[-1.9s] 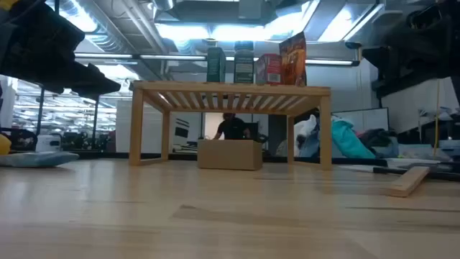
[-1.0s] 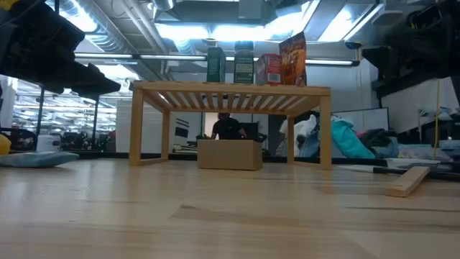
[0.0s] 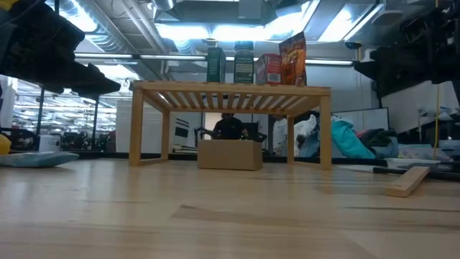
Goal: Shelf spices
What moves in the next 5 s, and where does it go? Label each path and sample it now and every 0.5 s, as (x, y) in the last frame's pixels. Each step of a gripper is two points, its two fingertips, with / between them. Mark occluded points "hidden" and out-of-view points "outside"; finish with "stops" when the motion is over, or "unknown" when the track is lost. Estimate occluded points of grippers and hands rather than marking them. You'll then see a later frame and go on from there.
robot's left gripper: (119, 91)/(103, 85) (119, 91)/(103, 85) (119, 92)/(103, 85) (119, 92)/(103, 85) (116, 90)/(98, 84) (119, 90)/(103, 87) (125, 24)/(111, 14) (145, 59)/(142, 48) (189, 42)/(196, 40) (197, 48)/(207, 48) (197, 47)/(207, 46)

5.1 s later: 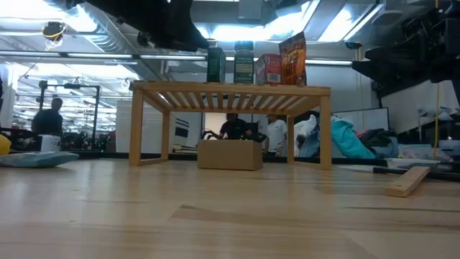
green black pepper tin: (216, 65) (216, 65) (216, 65) (216, 65) (216, 65) (216, 65) (215, 66) (212, 67) (212, 67) (217, 65) (202, 50)
robot's left gripper: (197, 48)/(208, 45) (196, 52)/(208, 47) (197, 53)/(209, 47) (193, 58)/(212, 49) (198, 70)/(220, 61) (203, 73)/(224, 64) (201, 74)/(222, 66) (201, 75)/(218, 69) (208, 72)/(215, 69) (215, 68)/(221, 66) (203, 46)/(209, 43)

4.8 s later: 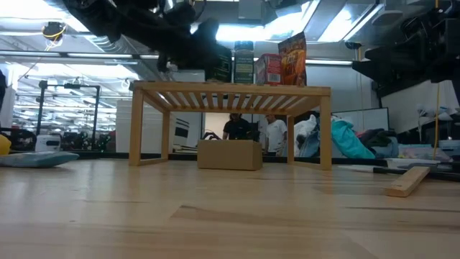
green black pepper tin: (218, 64) (178, 28) (154, 42) (155, 97) (164, 132) (169, 138) (174, 142) stops
robot's left gripper: (214, 63)/(220, 61) (176, 21)/(181, 16) (145, 26)/(147, 18) (152, 112)/(157, 110) (161, 130)/(168, 132) (168, 139)/(179, 142) (170, 120)/(181, 122) (173, 71)/(182, 71) (172, 67)/(178, 61) (168, 113)/(169, 113) (177, 140)/(177, 140)
robot's right gripper: (367, 49)/(355, 61) (367, 49)/(355, 62) (367, 49)/(355, 61) (367, 49)/(355, 61) (367, 49)/(355, 61) (367, 49)/(355, 61) (367, 48)/(355, 62) (373, 44)/(357, 59) (378, 42)/(360, 58) stops

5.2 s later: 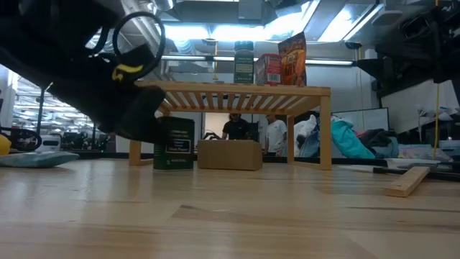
robot's left gripper: (172, 142)/(172, 142) (159, 145)/(159, 145) (210, 68)/(210, 68) (235, 90)/(236, 89) (258, 62)/(259, 62) (260, 50)/(268, 45) (247, 17)/(260, 9) (202, 31)/(207, 29) (216, 47)/(226, 46) (218, 66)/(227, 64) (216, 73)/(224, 70)

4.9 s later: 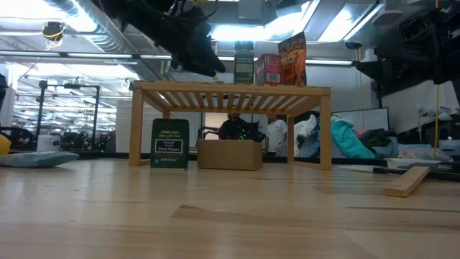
oregano jar with green lid: (244, 63) (244, 63) (244, 63) (244, 63) (244, 63) (244, 63) (244, 63) (244, 63) (244, 63) (241, 59) (217, 49)
robot's left gripper: (215, 74)/(223, 71) (216, 71)/(226, 67) (216, 71)/(228, 66) (218, 70)/(228, 65) (229, 72)/(240, 66) (235, 74)/(246, 70) (237, 72)/(246, 68) (238, 73)/(243, 70) (238, 73)/(243, 70) (237, 71)/(242, 67) (224, 47)/(230, 44)

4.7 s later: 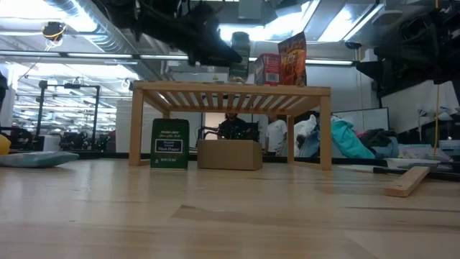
oregano jar with green lid: (239, 57) (202, 45) (164, 32) (128, 48) (125, 90) (123, 125) (121, 130) stops
robot's left gripper: (233, 62)/(239, 59) (210, 39)/(216, 36) (161, 24)/(168, 22) (123, 56)/(130, 51) (120, 96)/(127, 93) (116, 131)/(124, 132) (112, 137)/(126, 139) (109, 108)/(121, 111) (115, 53)/(126, 48) (121, 24)/(132, 5) (122, 23)/(132, 6)
robot's right gripper: (377, 46)/(359, 62) (377, 46)/(359, 62) (377, 46)/(359, 62) (377, 46)/(359, 62) (377, 46)/(359, 62) (377, 46)/(359, 62) (377, 46)/(359, 62) (377, 46)/(359, 62) (377, 46)/(359, 62) (375, 42)/(358, 59) outside/(363, 18)

